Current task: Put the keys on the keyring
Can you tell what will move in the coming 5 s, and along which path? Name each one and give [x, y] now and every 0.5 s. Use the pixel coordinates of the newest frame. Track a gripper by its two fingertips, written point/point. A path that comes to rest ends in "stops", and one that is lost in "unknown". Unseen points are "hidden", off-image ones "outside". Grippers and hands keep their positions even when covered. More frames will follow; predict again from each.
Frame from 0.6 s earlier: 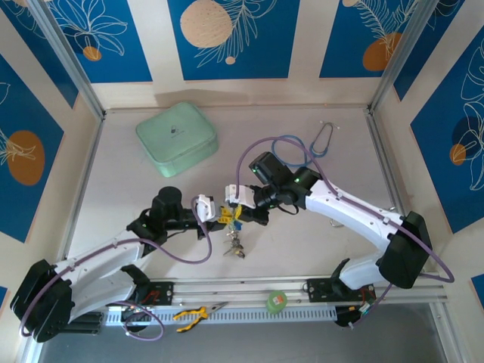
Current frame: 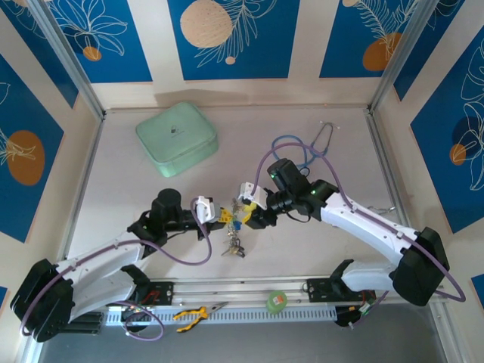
large metal keyring with keys: [234, 225] [234, 225] [234, 225] [234, 225] [236, 226] [222, 219] [207, 216] [236, 219] [247, 221] stops
key with blue tag: [237, 224] [237, 223] [238, 221] [238, 220] [238, 215] [226, 208] [211, 204] hidden hidden [282, 229] [282, 229]
robot's left gripper: [232, 217]/[232, 217] [232, 216]/[232, 216] [232, 215]/[232, 215] [231, 217]/[231, 217] [229, 210]/[232, 225] [158, 181]/[187, 194] [149, 181]/[180, 183] [152, 179]/[182, 182] [140, 176]/[170, 177] [137, 180]/[165, 180] [141, 172]/[168, 172]
robot's right gripper: [244, 221]/[245, 211] [239, 225]/[240, 216] [236, 222]/[236, 222] [240, 217]/[240, 216] [245, 215]/[245, 215] [220, 202]/[220, 202] [233, 205]/[233, 205] [279, 222]/[279, 221] [285, 203]/[293, 192] [312, 182]/[323, 181] [306, 170]/[317, 168]

